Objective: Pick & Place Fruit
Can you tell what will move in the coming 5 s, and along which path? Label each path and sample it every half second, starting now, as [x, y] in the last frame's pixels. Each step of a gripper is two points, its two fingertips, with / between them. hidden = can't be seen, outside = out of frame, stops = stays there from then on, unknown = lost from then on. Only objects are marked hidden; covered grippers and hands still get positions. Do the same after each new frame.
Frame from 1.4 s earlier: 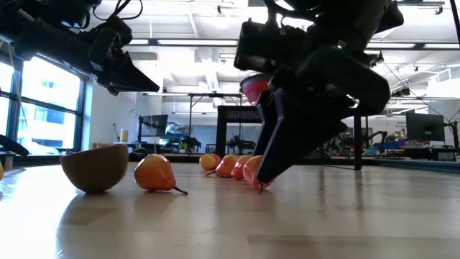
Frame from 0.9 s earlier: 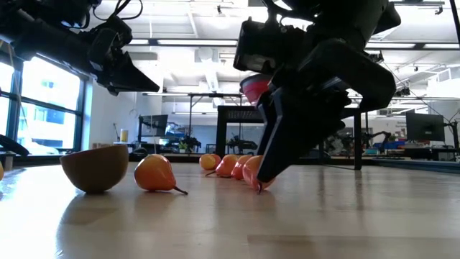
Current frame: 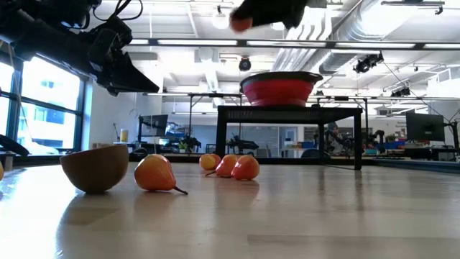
robot's right gripper: [236, 20]/[238, 28] [259, 8]/[262, 9] [272, 42]/[275, 42] [276, 71]/[279, 70] [276, 87]/[278, 86] [273, 84]/[277, 81] [270, 57]/[274, 52] [254, 28]/[255, 28] outside outside outside

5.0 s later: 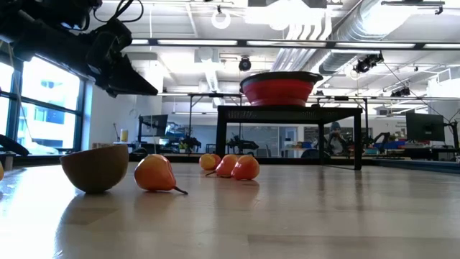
robot's left gripper: [158, 92]/[158, 92] [156, 96]/[156, 96] [155, 99]/[155, 99] stops
robot's right gripper: outside [210, 67]/[206, 72] [212, 117]/[206, 119] [222, 152]/[215, 150] [221, 161]/[217, 161] [220, 163]/[217, 162] [221, 165]/[218, 164] [222, 176]/[219, 174] [223, 184]/[220, 183] [223, 184]/[222, 184] [224, 170]/[224, 170]

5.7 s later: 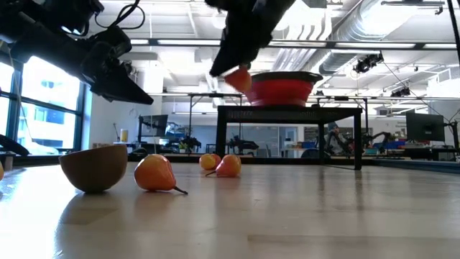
red-orange pear: [239, 80] [245, 38] [259, 53] [276, 70] hidden hidden hidden hidden hidden hidden hidden
robot's right gripper: [212, 76]/[212, 76] [225, 33]/[225, 33] [245, 48]/[245, 48] [265, 68]/[265, 68] [275, 78]/[275, 78] [269, 75]/[269, 75] [267, 85]/[267, 85] [269, 85]/[269, 85] [263, 75]/[268, 73] [256, 32]/[259, 33] outside/[242, 1]

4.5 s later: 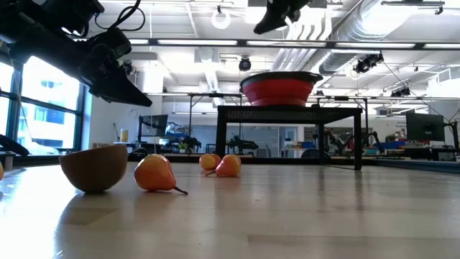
robot's right gripper: [256, 32]/[259, 33] outside/[242, 1] outside outside outside outside/[218, 5] [214, 19]/[214, 29] [219, 93]/[218, 98] [222, 135]/[221, 136] [224, 142]/[223, 141] [227, 157]/[226, 155]

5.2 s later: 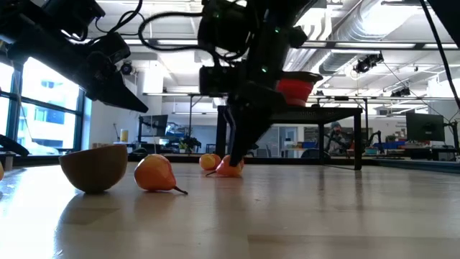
red-orange pear: [229, 166] [229, 166] [229, 166] [230, 166] [226, 100] [240, 40] [262, 43] [281, 57] [285, 63] hidden hidden
robot's right gripper: [229, 163]/[227, 160] [230, 168]/[229, 166] [230, 168]/[229, 166] [232, 168]/[231, 166] [227, 105]/[227, 107] [241, 37]/[242, 41] [263, 30]/[265, 32] [281, 58]/[284, 58] [285, 67]/[288, 68] [284, 79]/[287, 79] [282, 79]/[287, 79]

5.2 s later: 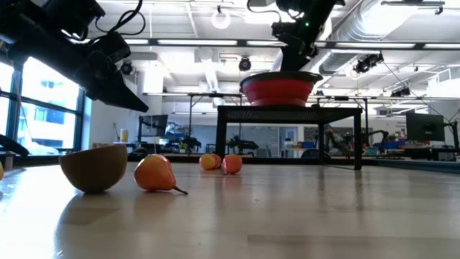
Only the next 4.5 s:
robot's right gripper: [282, 78]/[287, 79] [278, 55]/[281, 57] [251, 10]/[252, 16] outside outside [217, 49]/[213, 51] [222, 115]/[215, 111] [231, 144]/[222, 140] [232, 154]/[224, 150] [234, 170]/[225, 165]

